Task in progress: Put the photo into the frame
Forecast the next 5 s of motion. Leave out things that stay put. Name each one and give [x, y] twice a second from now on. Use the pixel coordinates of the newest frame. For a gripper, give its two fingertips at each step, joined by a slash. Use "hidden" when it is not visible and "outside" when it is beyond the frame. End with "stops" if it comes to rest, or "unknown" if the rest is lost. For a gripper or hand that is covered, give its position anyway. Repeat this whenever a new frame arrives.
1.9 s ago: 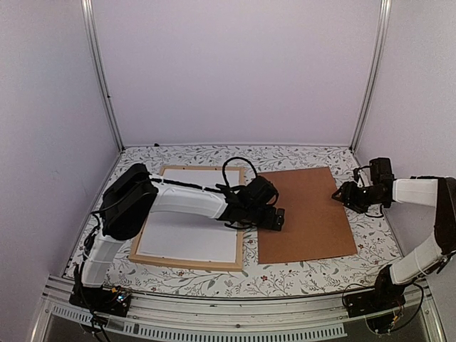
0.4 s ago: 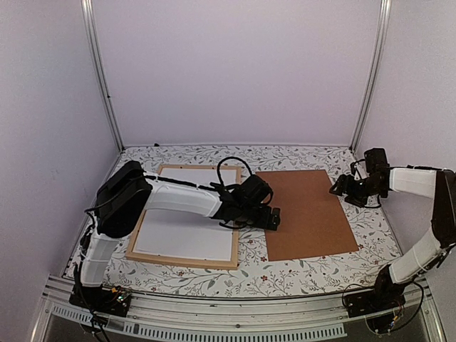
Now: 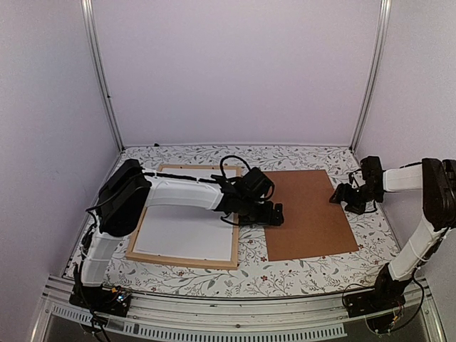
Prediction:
brown backing board: [301, 209] [300, 209] [297, 211] [293, 204] [289, 195] [284, 187] [275, 181] [269, 179] stops
robot's left gripper: [257, 221]/[283, 221] [262, 223]/[286, 215] [256, 221]/[279, 213] [251, 220]/[275, 212] [249, 220]/[273, 212] [247, 217]/[271, 208] [244, 214]/[268, 205] [242, 203]/[265, 193] [237, 171]/[260, 163] [245, 160]/[272, 157] [259, 155]/[284, 159]
robot's right gripper: [330, 201]/[345, 208] [329, 201]/[342, 209] [329, 205]/[339, 213] [330, 186]/[337, 195] [324, 166]/[329, 174] [314, 154]/[317, 161] [291, 141]/[292, 148] [274, 153]/[276, 161] stops

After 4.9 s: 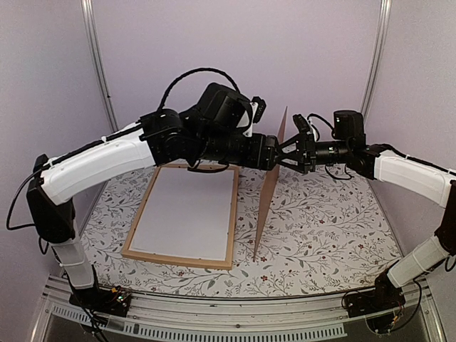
brown backing board: [269, 179] [269, 179] [265, 178] [263, 178] [255, 179] [240, 176] [195, 163] [188, 180] [189, 180] [190, 182] [191, 184]
robot's left gripper: [258, 153]/[284, 156] [265, 162]/[280, 165] [261, 164]/[273, 166] [257, 162]/[263, 164] [252, 163]/[253, 163] [217, 161]/[217, 161] [157, 148]/[157, 148] [150, 170]/[150, 170] [149, 171]/[149, 171] [150, 175]/[150, 175] [151, 178]/[151, 178]
robot's right gripper: [273, 152]/[276, 161] [274, 151]/[277, 160] [287, 143]/[293, 152] [290, 144]/[296, 153] [291, 151]/[298, 160] [297, 152]/[303, 160] [298, 152]/[305, 161] [296, 155]/[303, 163] [296, 158]/[303, 166] stops

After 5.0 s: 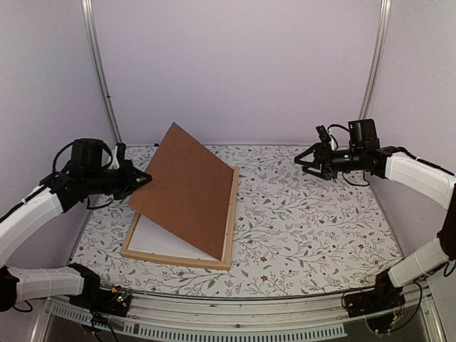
brown backing board: [191, 184] [192, 184] [192, 186] [190, 189] [188, 194] [187, 198] [187, 201] [188, 204] [190, 209] stops
robot's left gripper: [151, 178]/[151, 178] [151, 179]/[151, 179] [151, 182]/[151, 182] [148, 190]/[152, 185] [142, 202]/[155, 192] [141, 210]/[156, 203] [140, 217]/[157, 212] [137, 216]/[157, 211] [133, 210]/[156, 206] [133, 209]/[156, 205] [138, 213]/[158, 204]
robot's right gripper: [295, 160]/[303, 169] [295, 161]/[302, 169] [294, 162]/[301, 170] [293, 162]/[301, 171] [293, 165]/[300, 173] [292, 167]/[299, 176] [291, 170]/[298, 179] [290, 172]/[297, 181] [286, 176]/[293, 184] [270, 195]/[279, 202] [264, 201]/[274, 207]

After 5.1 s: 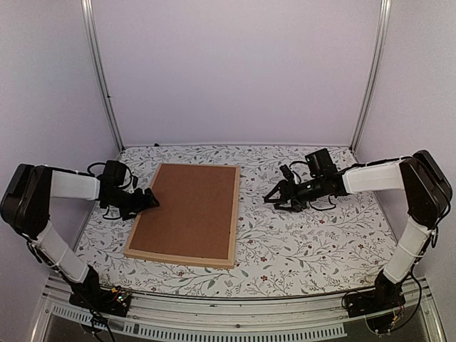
brown backing board: [191, 209] [217, 212] [236, 212] [236, 212] [236, 212] [237, 213] [237, 217] stops
wooden picture frame: [191, 209] [217, 212] [236, 212] [236, 212] [236, 212] [237, 214] [237, 217] stops
robot's left gripper: [141, 214]/[160, 205] [168, 236]/[186, 228] [183, 204]/[206, 202] [172, 181]/[194, 182] [179, 182]/[200, 184] [180, 185]/[199, 186] [180, 193]/[198, 194] [174, 185]/[197, 188] [185, 183]/[205, 186] [192, 184]/[210, 186] [193, 188]/[209, 189]
robot's right gripper: [264, 201]/[274, 208] [265, 199]/[275, 205] [282, 184]/[296, 189] [283, 192]/[297, 196] [284, 199]/[297, 203] [283, 199]/[296, 202] [283, 199]/[296, 203] [293, 202]/[309, 205] [303, 231]/[323, 235] [304, 249]/[322, 254] [296, 251]/[315, 257]

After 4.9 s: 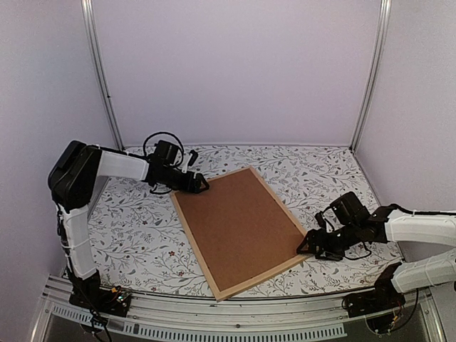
brown backing board: [237, 217] [242, 215] [246, 212] [251, 210] [250, 208] [247, 207] [245, 206] [248, 209] [251, 212] stops
wooden picture frame: [237, 218] [241, 216] [246, 214] [251, 212] [249, 210] [247, 208] [245, 207] [248, 210] [251, 213] stops
robot's left gripper: [193, 187]/[209, 188] [185, 196]/[201, 198] [187, 205]/[201, 207] [192, 196]/[210, 200] [205, 185]/[222, 191] [207, 176]/[226, 183] [208, 172]/[226, 179] [212, 173]/[229, 179] [217, 178]/[230, 183] [217, 180]/[232, 185] [216, 181]/[232, 186]
robot's right gripper: [297, 252]/[315, 257] [296, 241]/[316, 247] [302, 218]/[322, 222] [306, 212]/[325, 215] [301, 209]/[320, 213] [301, 206]/[320, 210] [301, 204]/[319, 208] [301, 203]/[319, 208] [298, 206]/[315, 211] [303, 205]/[322, 210] [310, 212]/[330, 216]

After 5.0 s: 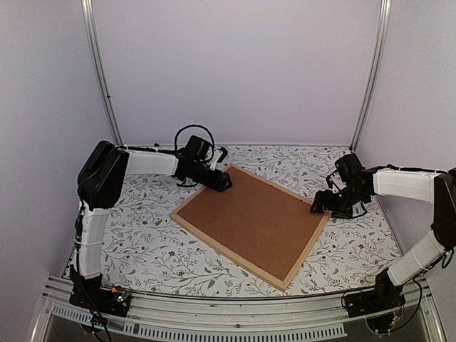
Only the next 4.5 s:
brown backing board: [253, 214] [252, 214] [250, 212] [244, 214] [240, 213] stops
wooden picture frame: [253, 214] [252, 214] [250, 213] [244, 214] [240, 214] stops
robot's left gripper: [216, 181]/[232, 186] [215, 182]/[231, 188] [213, 183]/[229, 191] [214, 187]/[235, 198] [222, 199]/[242, 211] [198, 193]/[219, 200] [200, 196]/[220, 201] [183, 196]/[206, 201] [177, 202]/[198, 205] [175, 206]/[196, 209]
robot's right gripper: [311, 212]/[331, 216] [308, 213]/[327, 218] [306, 209]/[324, 215] [304, 206]/[322, 212] [298, 203]/[314, 209] [297, 203]/[313, 209] [297, 203]/[313, 209] [297, 203]/[313, 209] [297, 204]/[313, 210] [296, 208]/[312, 214]

